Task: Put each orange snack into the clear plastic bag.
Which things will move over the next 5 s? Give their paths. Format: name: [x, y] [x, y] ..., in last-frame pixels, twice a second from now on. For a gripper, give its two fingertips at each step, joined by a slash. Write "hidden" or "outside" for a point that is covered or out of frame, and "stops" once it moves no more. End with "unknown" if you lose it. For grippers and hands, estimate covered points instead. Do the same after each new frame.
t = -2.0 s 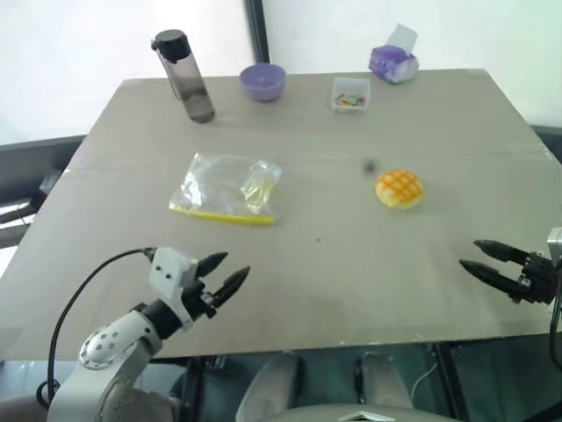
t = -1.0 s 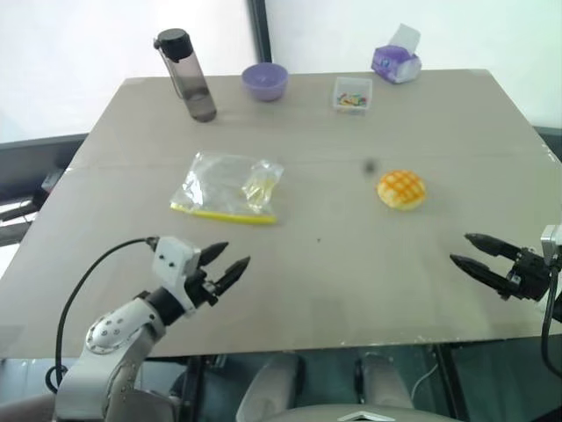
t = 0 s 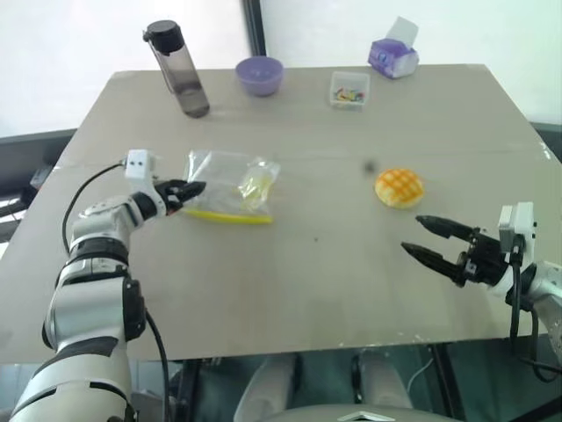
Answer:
clear zip bag with yellow seal: [230, 187] [237, 191] [263, 209] [273, 222] [279, 225] [286, 227] [306, 246] [312, 250] [313, 250] [318, 258] [319, 243]
left gripper: [187, 183]/[206, 184] [220, 193]/[223, 194] [263, 229]/[265, 230] [227, 183]/[230, 188] [235, 193]/[244, 197] [245, 202]/[256, 205] [266, 230]/[269, 232] [276, 208]/[278, 209] [270, 197]/[281, 199] [292, 209]/[306, 218] [290, 209]/[293, 211]
right gripper: [416, 217]/[401, 244] [421, 222]/[405, 249] [422, 219]/[407, 244] [421, 220]/[406, 244] [420, 221]/[404, 246] [418, 222]/[402, 246] [418, 220]/[401, 244] [402, 207]/[385, 233] [401, 209]/[385, 235] [404, 213]/[386, 238] [400, 215]/[384, 241]

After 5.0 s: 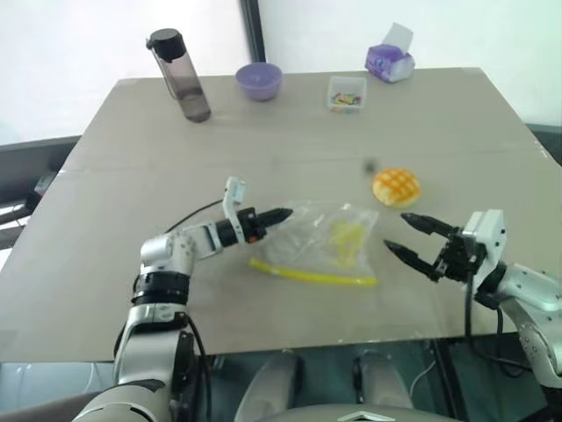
clear zip bag with yellow seal: [319, 243] [327, 231] [332, 222] [331, 195] [323, 159] [324, 155] [322, 155] [324, 158] [331, 146] [332, 145] [331, 157]
round orange bun: [399, 188] [399, 188] [399, 188] [399, 188] hidden [385, 185] stops
left gripper: [290, 209]/[293, 211] [293, 202]/[296, 204] [295, 202]/[298, 205] [287, 176]/[297, 182] [278, 137]/[292, 154] [288, 145]/[292, 173] [287, 145]/[288, 167] [289, 155]/[288, 161] [291, 161]/[292, 165] [294, 165]/[295, 169] [303, 173]/[304, 177]
right gripper: [400, 215]/[384, 241] [381, 220]/[371, 240] [367, 227]/[366, 237] [362, 203]/[362, 209] [357, 164]/[354, 169] [351, 155]/[349, 160] [348, 154]/[345, 160] [346, 156]/[342, 166] [341, 148]/[338, 154] [343, 143]/[340, 148] [346, 147]/[338, 163]

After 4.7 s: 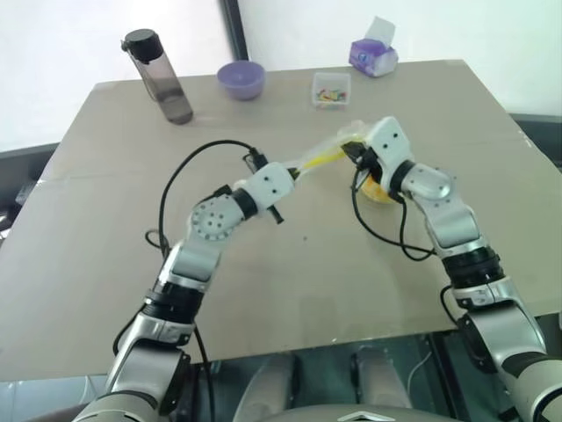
clear zip bag with yellow seal: [334, 148] [329, 163] [327, 165] [329, 152] [330, 150] [331, 153] [335, 160] [340, 166] stops
round orange bun: [385, 185] [385, 185] [385, 185] [386, 184] [388, 182] [377, 180] [363, 177] [356, 172] [350, 166] stops
left gripper: [298, 169]/[299, 172] [306, 175]/[307, 180] [307, 176]/[309, 180] [302, 169]/[305, 172] [302, 166]/[305, 170] [303, 169]/[306, 173] [311, 176]/[313, 180] [325, 185]/[326, 190] [328, 184]/[330, 189] [325, 175]/[327, 180] [324, 174]/[326, 178]
right gripper: [343, 142]/[341, 147] [347, 150]/[336, 174] [363, 148]/[343, 185] [393, 156]/[368, 183] [401, 178]/[385, 188] [390, 178]/[381, 186] [377, 175]/[370, 183] [371, 168]/[361, 177] [375, 162]/[357, 178] [387, 165]/[365, 185] [388, 162]/[369, 188]

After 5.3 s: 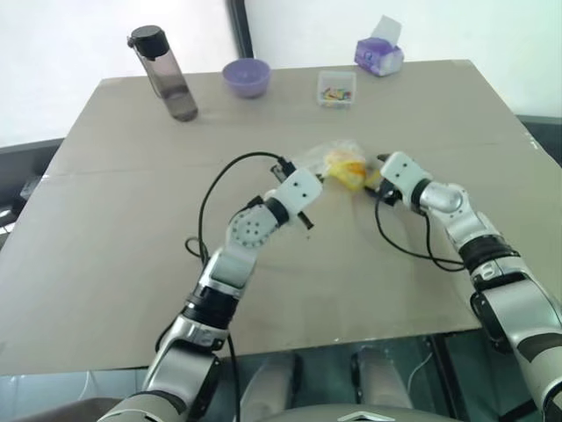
clear zip bag with yellow seal: [335, 164] [332, 164] [365, 118] [369, 158] [365, 160] [373, 171] [376, 174] [375, 175] [371, 173] [359, 170] [362, 166]
round orange bun: [346, 166] [345, 167] [371, 117] [376, 179] [352, 171] [362, 178] [365, 179] [364, 179] [360, 177] [352, 174] [361, 171]
left gripper: [321, 176]/[323, 180] [321, 177]/[322, 181] [326, 116]/[328, 121] [336, 132]/[339, 136] [339, 134]/[340, 140] [343, 151]/[343, 157] [346, 153]/[346, 159] [345, 154]/[345, 159] [339, 155]/[339, 160] [322, 160]/[322, 165] [319, 152]/[319, 157]
right gripper: [377, 156]/[364, 187] [372, 170]/[371, 176] [414, 104]/[413, 111] [420, 124]/[417, 131] [412, 108]/[405, 139] [361, 145]/[359, 176] [352, 146]/[349, 172] [347, 154]/[346, 159] [354, 155]/[354, 161] [385, 161]/[384, 167] [410, 151]/[409, 157]

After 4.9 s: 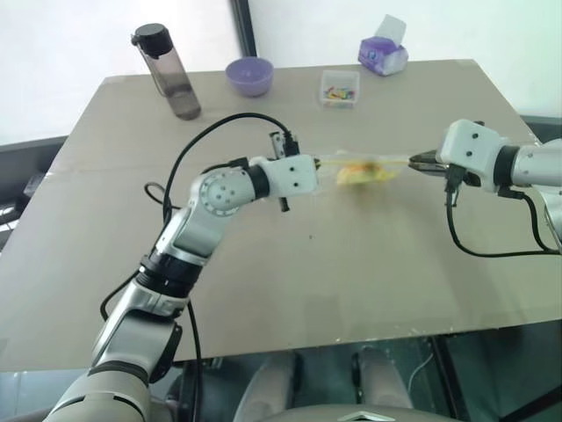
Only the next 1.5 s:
clear zip bag with yellow seal: [363, 170] [361, 149] [348, 165] [341, 194]
round orange bun: [360, 173] [367, 164] [348, 163] [349, 186]
left gripper: [320, 160]/[320, 165] [317, 120]/[319, 126] [302, 166]/[307, 174] [296, 210]/[313, 229]
right gripper: [409, 159]/[408, 165] [414, 116]/[413, 122] [405, 171]/[401, 182] [421, 203]/[406, 237]

